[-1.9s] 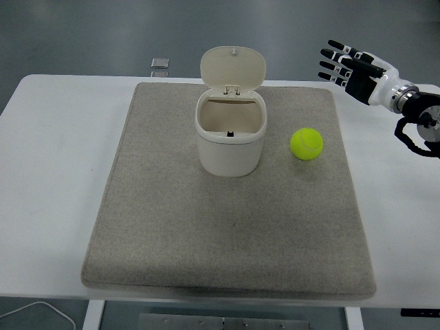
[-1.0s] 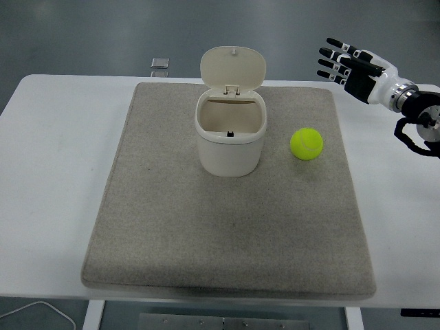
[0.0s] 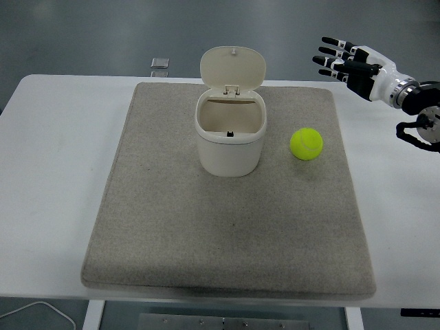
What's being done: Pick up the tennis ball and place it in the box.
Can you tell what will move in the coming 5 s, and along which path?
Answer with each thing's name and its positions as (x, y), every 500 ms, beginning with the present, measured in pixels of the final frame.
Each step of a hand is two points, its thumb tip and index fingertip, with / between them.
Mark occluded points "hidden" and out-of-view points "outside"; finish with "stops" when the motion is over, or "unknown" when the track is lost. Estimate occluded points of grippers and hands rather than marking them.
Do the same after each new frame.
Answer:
yellow tennis ball: (307, 144) (307, 144) (307, 144) (307, 144) (307, 144) (307, 144) (307, 144) (308, 145) (312, 131) (304, 123) (280, 115)
black and white robot hand: (334, 67)/(322, 39) (324, 82)/(313, 48) (302, 110)/(298, 70) (310, 135)/(298, 95) (313, 154)/(295, 114) (307, 159)/(290, 121) (306, 161)/(290, 132) (305, 162)/(291, 136) (308, 149)/(294, 122) (304, 144)/(283, 115) (281, 138)/(255, 107)

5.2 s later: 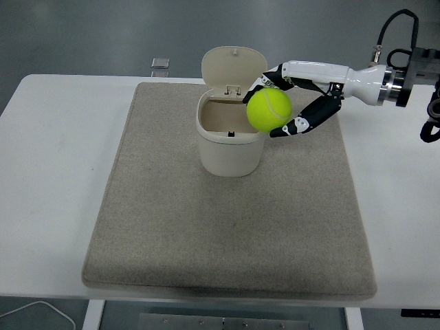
yellow tennis ball: (269, 110) (239, 105) (237, 104) (239, 105) (242, 110) (237, 129) stops
black and white robot hand: (270, 134)/(243, 102) (239, 128)/(214, 96) (237, 126)/(214, 95) (239, 127)/(216, 96) (242, 130)/(220, 100) (248, 130)/(219, 92) (272, 127)/(242, 89) (307, 101)/(286, 65) (334, 71)/(321, 39) (353, 62)/(338, 32) (344, 69)/(335, 45)

